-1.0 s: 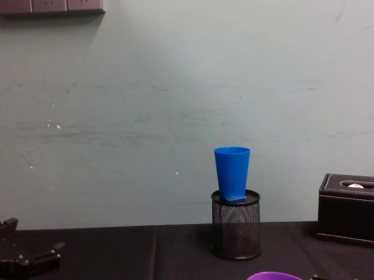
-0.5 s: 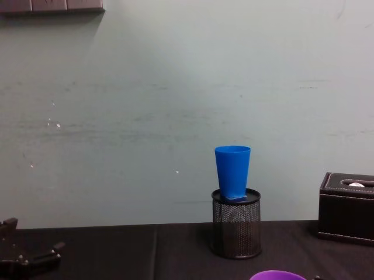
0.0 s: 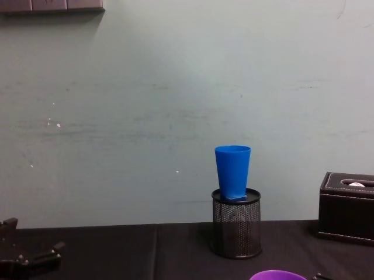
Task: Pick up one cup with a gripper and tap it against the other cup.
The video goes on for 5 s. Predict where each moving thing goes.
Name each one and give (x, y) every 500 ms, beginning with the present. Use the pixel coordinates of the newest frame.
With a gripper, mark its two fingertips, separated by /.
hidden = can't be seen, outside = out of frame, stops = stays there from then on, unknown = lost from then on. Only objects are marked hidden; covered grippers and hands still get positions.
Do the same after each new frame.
robot's right gripper: outside outside outside/(293, 260) (285, 227)/(316, 203) (329, 229)/outside (343, 236)/outside stops

